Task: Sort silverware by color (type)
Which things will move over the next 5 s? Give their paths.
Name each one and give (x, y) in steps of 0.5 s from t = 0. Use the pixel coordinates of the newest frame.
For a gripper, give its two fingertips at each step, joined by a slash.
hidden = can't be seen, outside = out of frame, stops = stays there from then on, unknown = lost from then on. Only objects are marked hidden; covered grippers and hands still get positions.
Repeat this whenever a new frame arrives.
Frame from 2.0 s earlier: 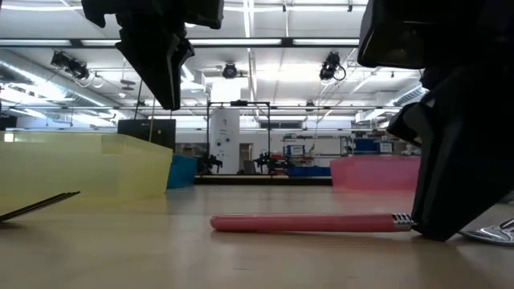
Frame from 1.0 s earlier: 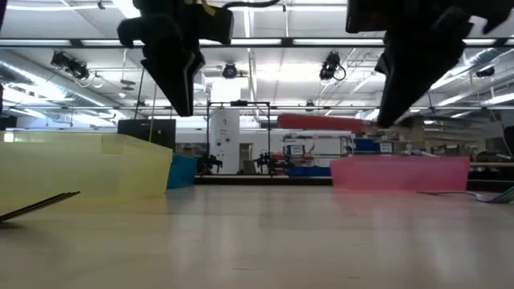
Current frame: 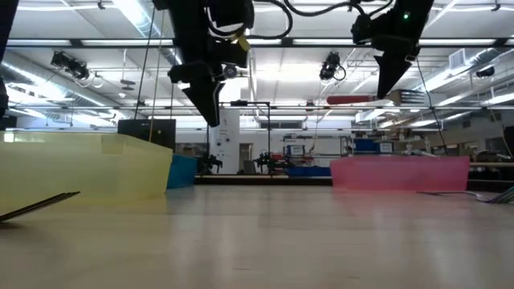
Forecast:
robot's left gripper: (216, 124)/(214, 125) (214, 128)/(212, 130) (216, 129)/(214, 131) (210, 131)/(209, 133) (199, 133)/(198, 135) (202, 133)/(201, 135) (216, 128)/(215, 131) (215, 124)/(211, 126) (168, 120)/(160, 121) (111, 109)/(98, 107) outside
robot's right gripper: (381, 98)/(381, 98) (391, 119)/(391, 119) (398, 144)/(398, 144) (397, 166)/(397, 166) (397, 165)/(397, 163) (392, 157)/(393, 154) (389, 136)/(391, 135) (404, 124)/(407, 126) (405, 119)/(407, 121) (398, 116)/(400, 119) (391, 109)/(395, 113)

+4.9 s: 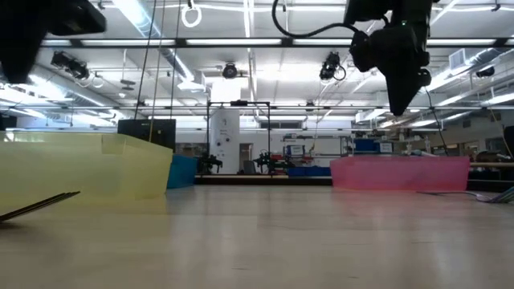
dark metal fork: (35, 206) (35, 206) (35, 206) (35, 206) (37, 206) (42, 170) (51, 91) (81, 71) (64, 125) hidden hidden
robot's left gripper: (14, 80)/outside outside outside outside outside outside outside (67, 69)/(67, 69) (63, 124)/(63, 124) (72, 158)/(71, 158) (76, 177)/(74, 177)
robot's right gripper: (395, 112)/(398, 116) (386, 98)/(389, 104) (384, 85)/(386, 93) (379, 77)/(381, 86) (379, 77)/(381, 86) (379, 77)/(381, 86) (378, 78)/(380, 87) (388, 70)/(389, 80) (391, 68)/(392, 79) stops

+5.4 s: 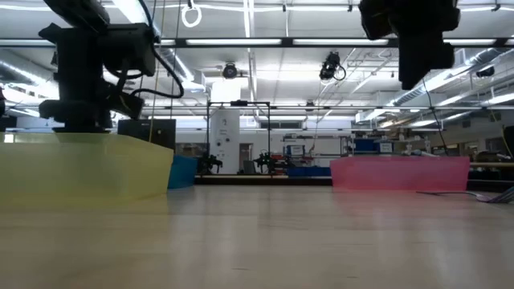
iridescent metal fork: (472, 195) (472, 195) (472, 195) (472, 195) (474, 196) (461, 195) (404, 150) (347, 105) (290, 60) (281, 52) (284, 55)
robot's left gripper: (89, 174)/(85, 175) (140, 139)/(136, 138) (148, 134)/(143, 133) (148, 134)/(143, 133) (149, 133)/(145, 132) (150, 133)/(145, 132) (161, 129)/(157, 127) (203, 103)/(203, 99) (236, 65)/(238, 59) (254, 58)/(258, 52) (264, 50)/(269, 43)
robot's right gripper: (404, 80)/(407, 88) (445, 126)/(452, 129) (493, 160)/(501, 159) (460, 181)/(475, 180) (462, 198)/(477, 196) (468, 200)/(469, 199) (442, 186)/(443, 186) (354, 132)/(354, 132) (287, 62)/(287, 62) (279, 53)/(280, 53) (282, 57)/(283, 57)

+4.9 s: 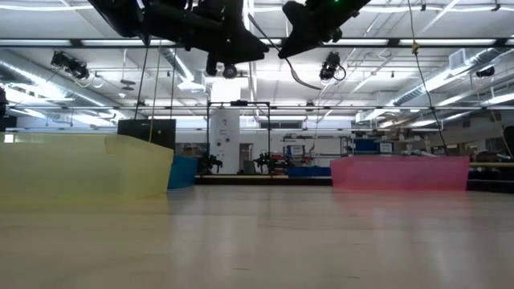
iridescent metal fork: (284, 55) (284, 55) (284, 59) (276, 65) (258, 74) (240, 83) (209, 95) (157, 111) hidden hidden hidden
robot's left gripper: (264, 54)/(268, 48) (265, 42)/(269, 35) (262, 43)/(266, 37) (264, 38)/(264, 38) (265, 38)/(265, 38) (256, 50)/(256, 50) (215, 61)/(215, 61) (165, 103)/(165, 103) (144, 128)/(144, 128) (143, 145)/(143, 145) (143, 149)/(144, 151)
robot's right gripper: (282, 56)/(282, 56) (282, 57)/(282, 57) (280, 57)/(281, 57) (278, 61)/(279, 61) (275, 64)/(278, 65) (274, 61)/(279, 62) (287, 64)/(291, 65) (289, 67)/(293, 68) (289, 67)/(293, 68) (290, 69)/(294, 70) (294, 74)/(298, 74)

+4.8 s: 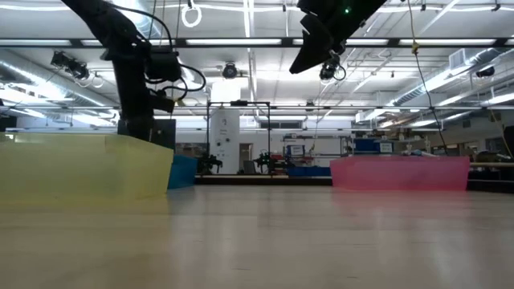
robot's left gripper: (143, 149)/(143, 151) (146, 148)/(148, 151) (178, 140)/(178, 144) (193, 130)/(191, 133) (193, 126)/(189, 129) stops
robot's right gripper: (292, 72)/(296, 72) (306, 80)/(309, 80) (362, 89)/(366, 93) (428, 56)/(440, 71) outside outside outside outside outside outside outside

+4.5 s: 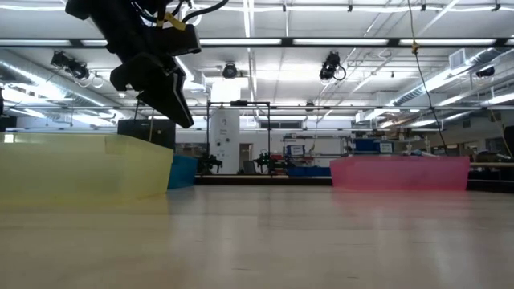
red-handled fork: hidden hidden hidden hidden (453, 138) (399, 114) (386, 138) (387, 158) hidden hidden hidden
robot's left gripper: (191, 124)/(189, 126) (191, 124)/(189, 126) (191, 124)/(189, 126) (195, 122)/(193, 123) (199, 119)/(198, 120) (202, 126)/(202, 127) (198, 129)/(200, 131) (195, 131)/(196, 133) (195, 131)/(196, 133) (196, 116)/(197, 117) (172, 58)/(173, 54)
robot's right gripper: outside outside outside outside (463, 133)/(467, 132) (395, 112)/(398, 111) (382, 137)/(384, 136) (386, 160)/(388, 158) (387, 162)/(390, 161) (378, 155)/(382, 155) (336, 58)/(339, 62)

